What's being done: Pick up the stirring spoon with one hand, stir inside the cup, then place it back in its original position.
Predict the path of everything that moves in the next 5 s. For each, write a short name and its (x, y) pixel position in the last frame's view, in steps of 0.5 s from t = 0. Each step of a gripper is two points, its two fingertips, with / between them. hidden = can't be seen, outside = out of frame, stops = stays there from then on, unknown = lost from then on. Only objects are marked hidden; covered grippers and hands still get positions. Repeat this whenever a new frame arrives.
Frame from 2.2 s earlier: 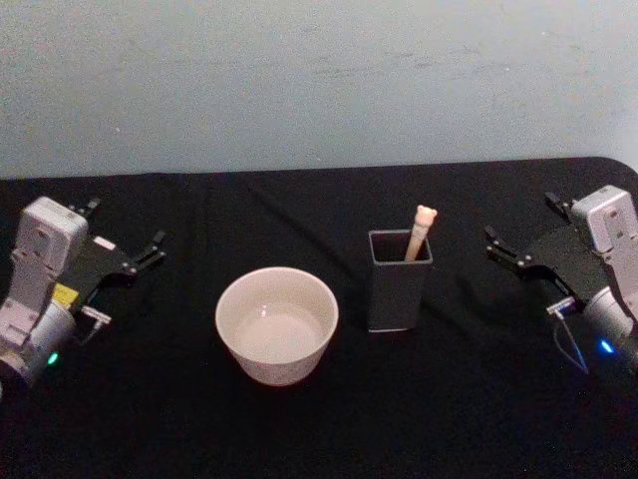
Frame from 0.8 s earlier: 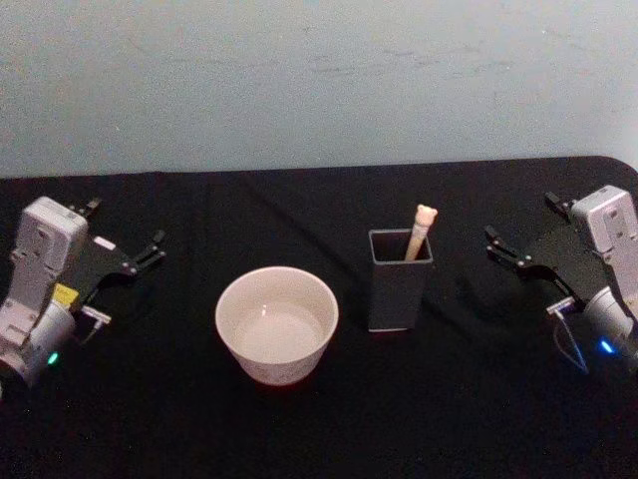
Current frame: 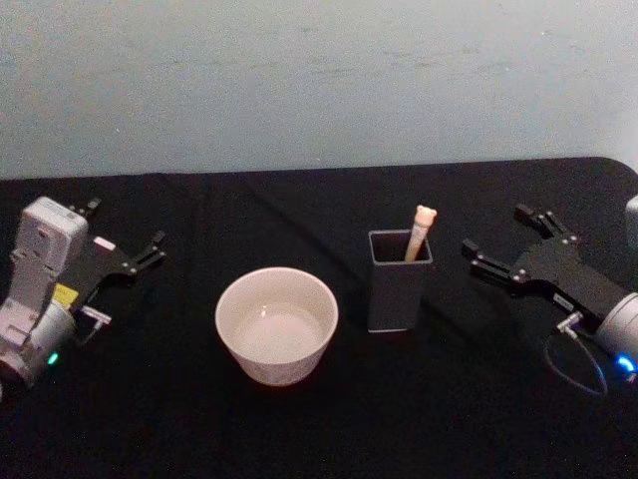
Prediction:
metal spoon with cream bear handle: (409, 261) (409, 261) (409, 261) (409, 261) (409, 261) (409, 261) (412, 260) (409, 256) (393, 242) (372, 222) (351, 202)
robot's right gripper: (469, 245)/(520, 212) (419, 236)/(465, 206) (401, 225)/(445, 200) (401, 224)/(445, 201) (401, 224)/(444, 201) (408, 219)/(435, 205) (418, 216)/(428, 210) (413, 214)/(423, 209) (423, 182)/(433, 177) (437, 117)/(448, 112) (377, 121)/(387, 114)

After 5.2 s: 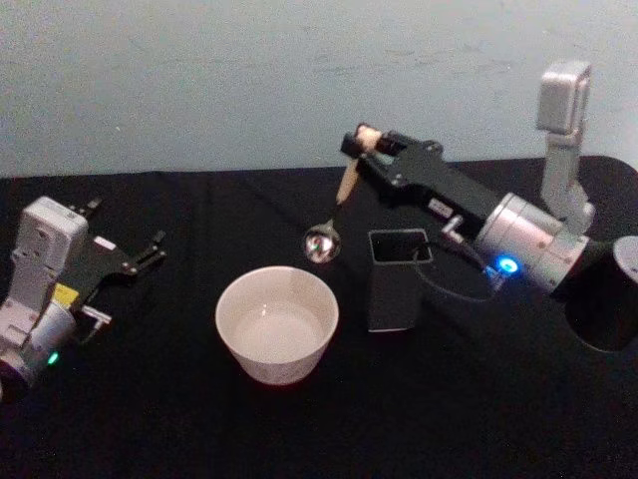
metal spoon with cream bear handle: (343, 195) (303, 262) (278, 294) (271, 285) (282, 274) (296, 294) (272, 311) (264, 287) (291, 274) (296, 297) (271, 300)
robot's right gripper: (350, 141)/(360, 134) (297, 214)/(305, 204) (264, 256)/(271, 243) (240, 253)/(248, 241) (272, 222)/(280, 211) (286, 251)/(295, 240) (255, 277)/(263, 265) (241, 245)/(249, 234) (275, 225)/(284, 215) (289, 252)/(297, 241) (254, 259)/(262, 247)

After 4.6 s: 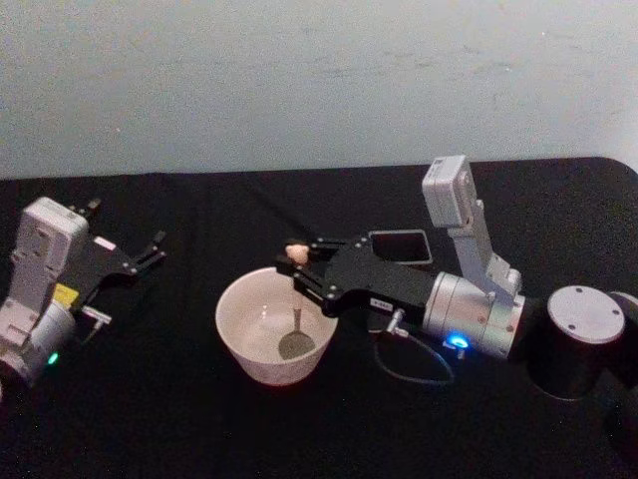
metal spoon with cream bear handle: (296, 303) (264, 299) (282, 269) (283, 263) (272, 271) (261, 280) (278, 283) (296, 278) (305, 242) (341, 199) (371, 205)
robot's right gripper: (283, 260)/(291, 249) (248, 253)/(256, 242) (259, 219)/(268, 209) (293, 224)/(302, 214) (268, 272)/(276, 261) (243, 244)/(252, 234) (276, 220)/(285, 210) (284, 238)/(292, 228) (298, 195)/(308, 186) (354, 131)/(365, 124) (424, 113)/(435, 107)

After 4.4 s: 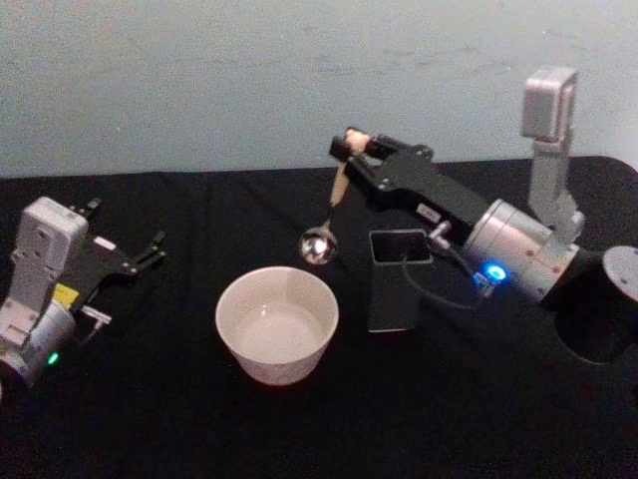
metal spoon with cream bear handle: (335, 198) (365, 204) (395, 210) (417, 219) (407, 239) (405, 248) (406, 250) (408, 256) (409, 261) stops
robot's right gripper: (341, 143)/(351, 136) (411, 111)/(422, 105) (439, 138)/(450, 132) (422, 169)/(432, 163) (411, 190)/(421, 185) (411, 200)/(421, 196) (411, 200)/(421, 195) (402, 201)/(427, 191) (393, 205)/(437, 186) (458, 126)/(520, 108) (475, 199)/(535, 185)

